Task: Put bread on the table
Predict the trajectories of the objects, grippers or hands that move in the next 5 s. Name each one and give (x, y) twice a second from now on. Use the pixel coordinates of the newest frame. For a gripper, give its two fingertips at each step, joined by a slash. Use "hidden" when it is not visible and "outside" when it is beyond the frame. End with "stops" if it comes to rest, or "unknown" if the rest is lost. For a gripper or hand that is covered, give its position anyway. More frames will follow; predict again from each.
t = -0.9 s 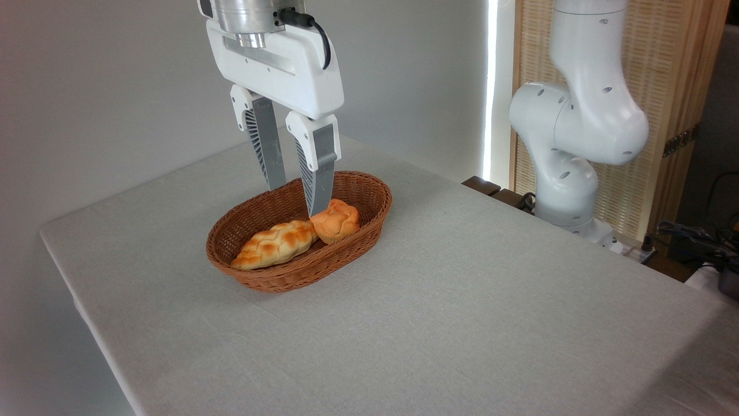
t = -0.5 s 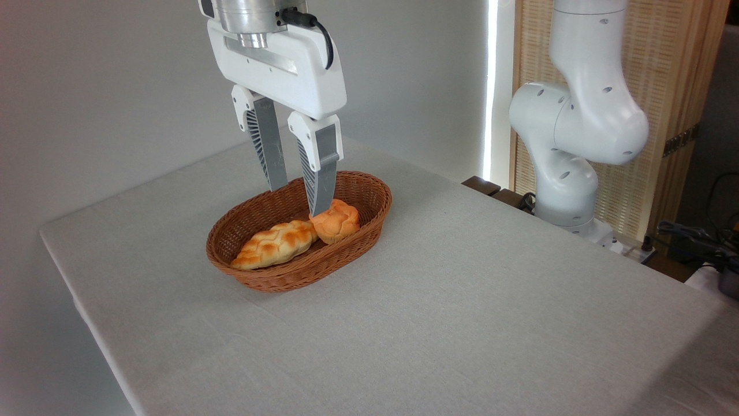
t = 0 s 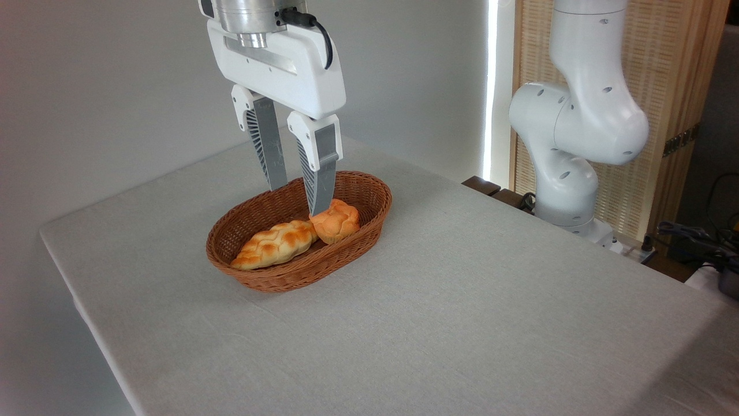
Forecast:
braided bread loaf: (275, 246) (275, 246) (275, 246) (275, 246) (273, 244) (274, 246) (270, 243) (259, 233) (266, 252) (294, 305) (301, 331)
round orange bun: (335, 221) (335, 221) (335, 221) (335, 221) (334, 221) (334, 222) (332, 223) (327, 230) stops
robot gripper: (278, 187)/(320, 214) (269, 174)/(301, 201) (261, 207)/(283, 232) (274, 231)/(292, 253) (271, 236)/(287, 259) (275, 243)/(284, 254) (268, 234)/(278, 247) (256, 221)/(269, 233) (263, 237)/(277, 249) (291, 288)/(306, 302) (293, 308)/(309, 323)

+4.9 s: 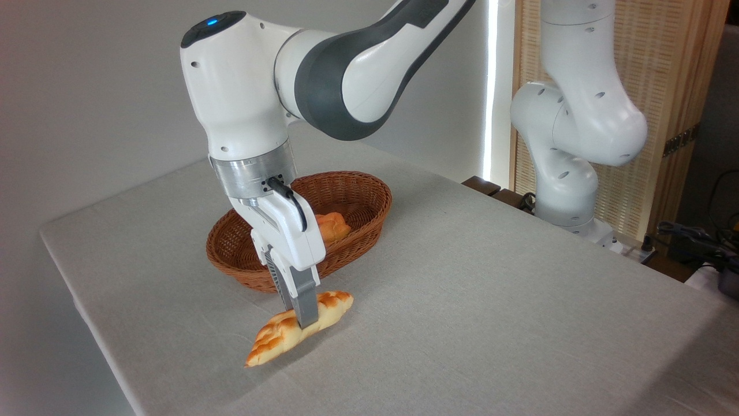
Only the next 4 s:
braided bread loaf: (298, 326) (313, 351) (319, 361) stops
robot gripper: (294, 312)/(308, 326) (286, 291)/(310, 312) (279, 220)/(312, 248) (275, 177)/(312, 208) (274, 177)/(312, 208) (275, 178)/(313, 209) (273, 178)/(311, 210) (272, 183)/(309, 214) (277, 188)/(314, 218)

